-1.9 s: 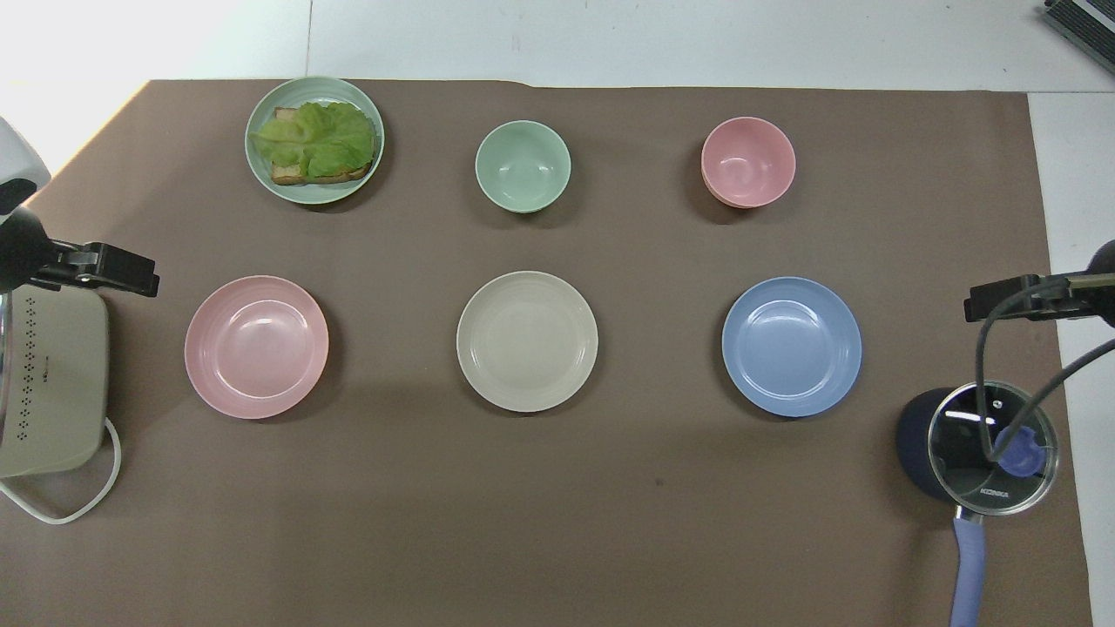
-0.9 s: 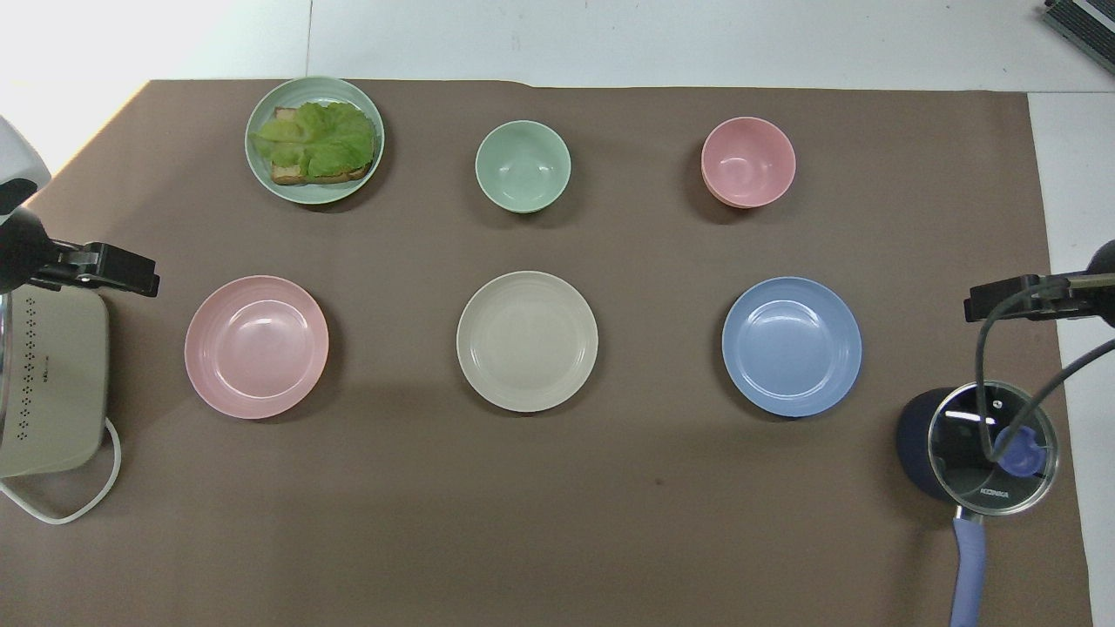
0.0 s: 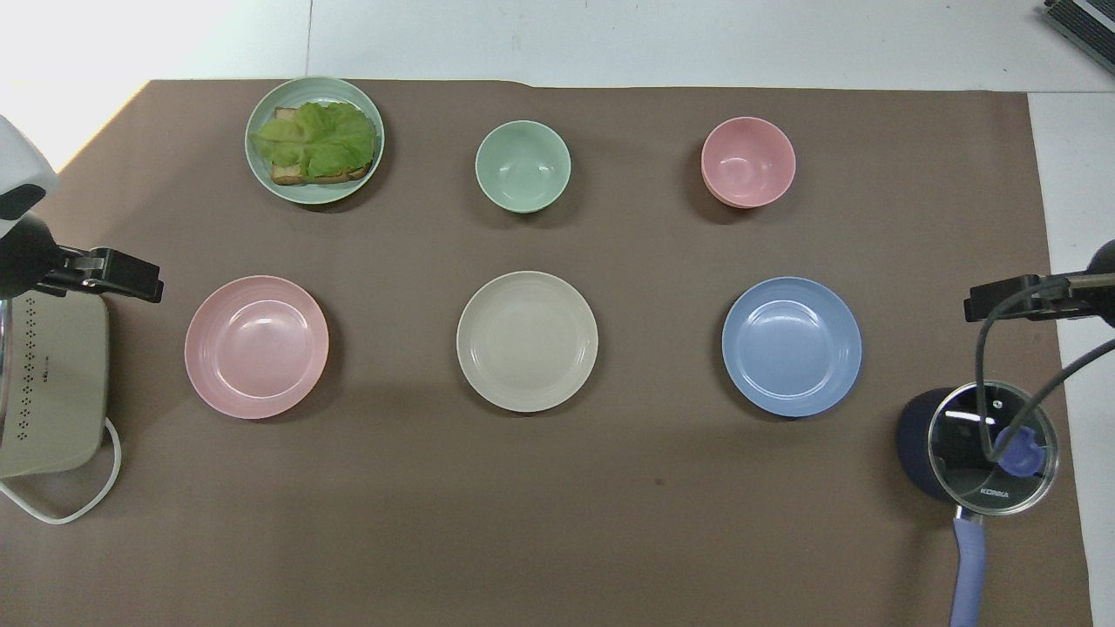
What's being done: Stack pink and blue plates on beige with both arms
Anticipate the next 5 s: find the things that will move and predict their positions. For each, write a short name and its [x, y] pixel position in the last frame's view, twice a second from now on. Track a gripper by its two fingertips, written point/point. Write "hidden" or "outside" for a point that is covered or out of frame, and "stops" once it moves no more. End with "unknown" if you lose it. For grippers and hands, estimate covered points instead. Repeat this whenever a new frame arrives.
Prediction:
pink plate: [256, 347] [256, 347] [256, 347] [256, 347] [258, 347] [261, 363] [333, 360] [477, 341] [522, 341] stops
robot's left gripper: [142, 285]/[50, 281] [160, 304]/[78, 304] [172, 322]/[100, 328] [204, 340]/[139, 348] [208, 360]/[162, 366] [186, 378]/[182, 378] [219, 366]/[216, 366] [401, 355]/[398, 355] [456, 347]/[435, 352] [410, 300]/[345, 316] [255, 264]/[174, 268]
robot's right gripper: [1068, 308]/[973, 310] [1068, 308]/[973, 310] [1068, 308]/[973, 310] [1068, 308]/[973, 310] [1068, 308]/[973, 310] [1068, 308]/[973, 310] [1068, 308]/[973, 310] [1068, 308]/[973, 310] [1068, 308]/[973, 310] [1070, 302]/[975, 304] [1012, 280]/[927, 281]

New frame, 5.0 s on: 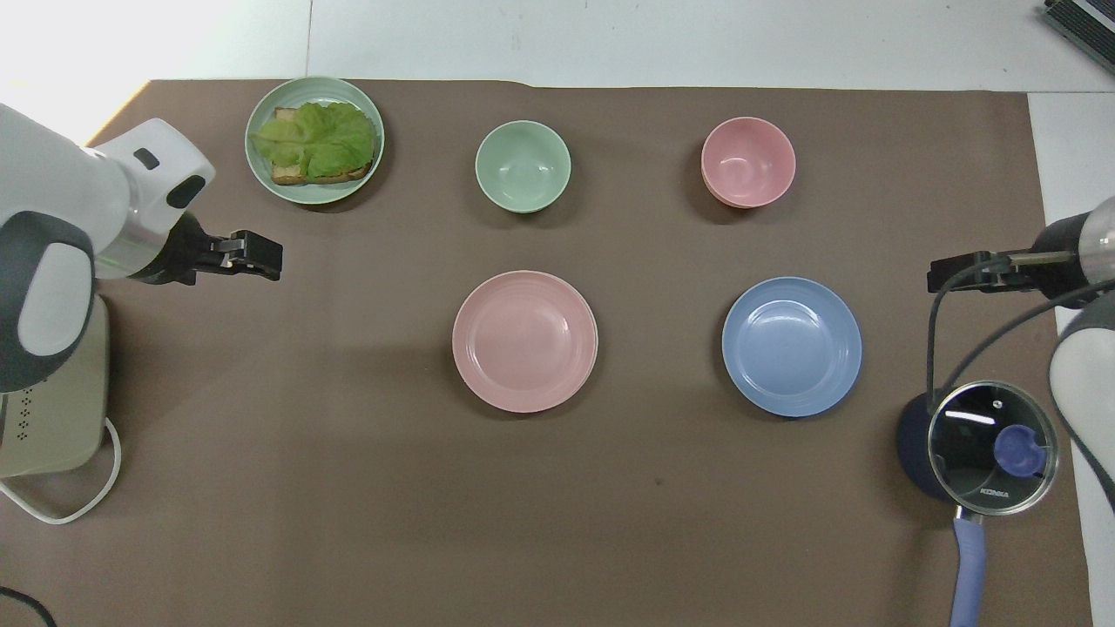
blue plate: [791, 347] [791, 347] [791, 347] [791, 347] [780, 335] [768, 316] [720, 283] [558, 301] [520, 305] [523, 334] [526, 341]
robot's left gripper: [265, 265]/[186, 271] [159, 242]/[61, 237] [151, 242]/[50, 237] stops
robot's right gripper: [1021, 280]/[935, 281] [937, 283]/[866, 282] [889, 316]/[825, 317] [887, 329]/[833, 327] [849, 336]/[832, 334] [831, 330]/[829, 330] [802, 281]/[799, 281] [628, 300]/[625, 300] [599, 301]/[596, 301] [595, 331]/[592, 332] [607, 327]/[588, 328]

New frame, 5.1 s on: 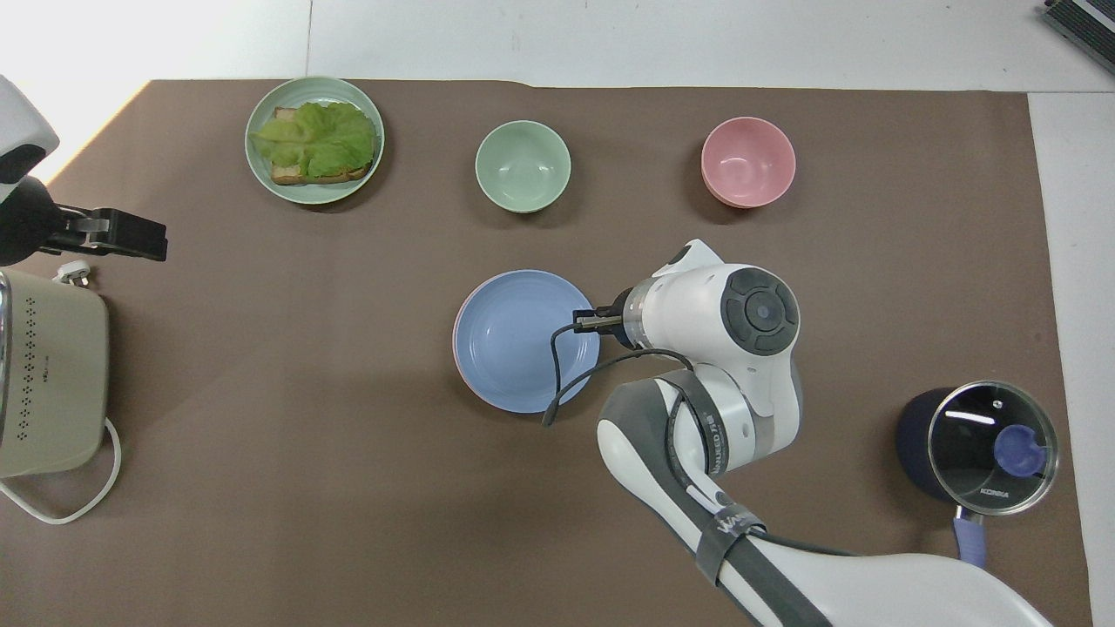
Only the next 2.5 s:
robot's right gripper: [614, 321]/[585, 322] [747, 269]/[684, 264] [978, 242]/[898, 235] [1032, 267]/[943, 259] [1043, 287]/[952, 279] [1043, 286]/[952, 278]

